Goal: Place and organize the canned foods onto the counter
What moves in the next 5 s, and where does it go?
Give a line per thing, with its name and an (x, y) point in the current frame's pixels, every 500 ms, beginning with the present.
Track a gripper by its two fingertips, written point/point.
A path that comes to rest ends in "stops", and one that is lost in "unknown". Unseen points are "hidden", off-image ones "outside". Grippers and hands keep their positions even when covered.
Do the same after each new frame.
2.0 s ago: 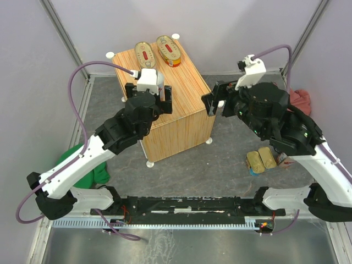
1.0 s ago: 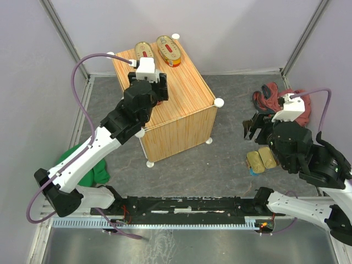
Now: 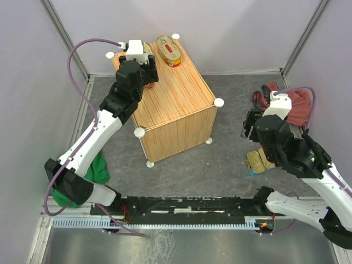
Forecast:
robot's left gripper: (136, 66)/(153, 65) (137, 64)/(154, 63) (140, 65)/(156, 65) (143, 65)/(159, 66) (146, 66)/(162, 67) (146, 70)/(164, 71) (144, 71)/(164, 71) (140, 72)/(161, 72) (130, 80)/(152, 76) (112, 93)/(134, 85) (111, 98)/(133, 90)
robot's right gripper: (245, 121)/(264, 123) (245, 121)/(264, 124) (245, 121)/(263, 124) (251, 120)/(269, 125) (253, 127)/(272, 134) (255, 127)/(273, 136) (255, 127)/(273, 136) (256, 126)/(274, 136) (262, 124)/(281, 136) (267, 131)/(284, 144) (265, 132)/(283, 146)

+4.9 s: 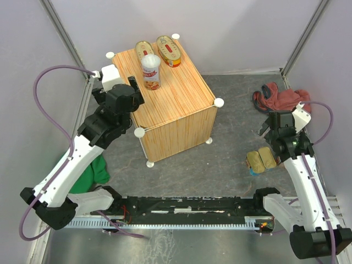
tall white-lidded can with red label: (287, 158) (287, 158) (287, 158) (287, 158) (287, 158) (287, 158) (287, 158) (286, 158) (286, 157) (284, 156) (282, 149)
robot's left gripper: (111, 98)/(133, 90) (119, 96)/(140, 90) (128, 91)/(150, 87) (131, 89)/(153, 85) (132, 89)/(153, 84) (133, 88)/(154, 84) (134, 88)/(155, 84) (135, 88)/(156, 84) (135, 88)/(156, 84) (132, 87)/(154, 84) (128, 86)/(150, 82)
robot's right gripper: (265, 132)/(283, 145) (271, 128)/(290, 141) (279, 132)/(297, 146) (285, 143)/(300, 158) (283, 148)/(298, 163) (284, 148)/(299, 163) (286, 147)/(300, 163) (284, 148)/(298, 163) (284, 150)/(296, 162) (280, 151)/(291, 163) (279, 145)/(292, 156)

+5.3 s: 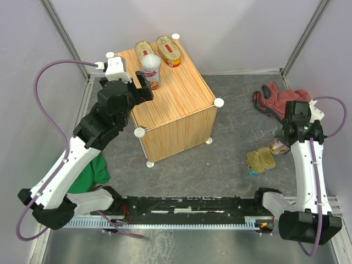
tall white-lidded can with red label: (282, 144) (265, 140) (245, 130) (222, 118) (203, 106) (188, 89) (181, 79) (180, 73) (177, 70) (175, 68) (174, 67)
robot's left gripper: (126, 86)/(148, 82) (124, 87)/(146, 83) (124, 87)/(146, 83) (121, 88)/(144, 84) (120, 89)/(142, 85) (119, 91)/(142, 88) (118, 94)/(140, 90) (121, 97)/(143, 94) stops
robot's right gripper: (279, 137)/(293, 148) (263, 134)/(279, 141) (245, 128)/(263, 130) (215, 111)/(235, 108) (200, 100)/(220, 96) (182, 84)/(201, 79) (177, 73)/(195, 69) (176, 69)/(193, 64) (172, 65)/(189, 61) (170, 63)/(186, 59) (169, 62)/(185, 57)

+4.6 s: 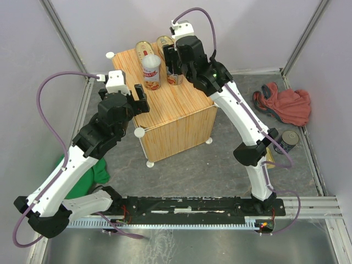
robot's left gripper: (123, 98)/(144, 95) (123, 98)/(145, 95) (123, 98)/(145, 95) (123, 98)/(144, 95) (122, 97)/(144, 95) (121, 98)/(142, 94) (124, 98)/(145, 95) (129, 98)/(149, 95) (132, 98)/(153, 95) (134, 98)/(155, 96) (135, 98)/(156, 96)
robot's right gripper: (169, 62)/(185, 58) (168, 62)/(185, 57) (166, 62)/(187, 57) (168, 59)/(191, 54) (201, 67)/(226, 65) (248, 98)/(273, 104) (267, 124)/(290, 135) (281, 133)/(300, 147) (285, 133)/(302, 147) (284, 132)/(299, 146) (283, 132)/(297, 146)

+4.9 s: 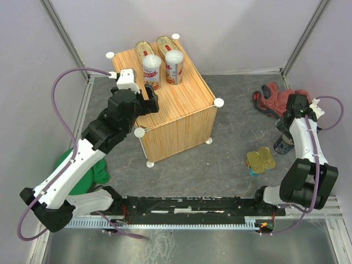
dark blue can: (287, 142) (287, 142) (287, 142) (285, 141) (282, 139) (276, 129) (267, 100) (242, 71) (209, 69) (199, 70) (195, 67)
robot's left gripper: (135, 98)/(156, 96) (136, 98)/(156, 97) (135, 98)/(156, 97) (134, 98)/(155, 96) (129, 97)/(150, 95) (122, 95)/(144, 91) (120, 91)/(143, 86) (121, 88)/(144, 83) (122, 87)/(145, 83) (119, 89)/(142, 85) (117, 92)/(140, 87)
robot's right gripper: (283, 131)/(298, 145) (282, 133)/(296, 147) (281, 135)/(295, 149) (282, 136)/(294, 147) (279, 134)/(291, 145) (272, 125)/(286, 135) (264, 97)/(281, 104) (240, 66)/(261, 69) (205, 65)/(226, 63) (196, 65)/(217, 62) (190, 62)/(210, 60)

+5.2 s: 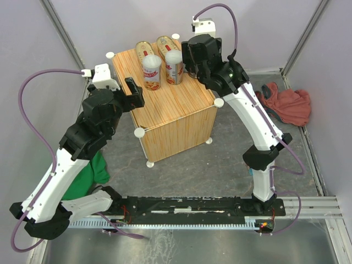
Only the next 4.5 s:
tall white-lidded can with red label: (174, 67) (173, 67) (171, 67) (170, 68) (167, 68) (164, 68) stops
dark blue can: (193, 66) (191, 66) (189, 66) (187, 66) (184, 67) (181, 69) (179, 71) (179, 71) (181, 72) (182, 72)
robot's right gripper: (190, 60)/(210, 57) (187, 59)/(206, 58) (184, 59)/(203, 57) (182, 59)/(201, 58) (178, 61)/(197, 60) (175, 63)/(194, 62) (172, 66)/(191, 63) (175, 64)/(194, 63) (176, 64)/(195, 62) (174, 60)/(196, 58)

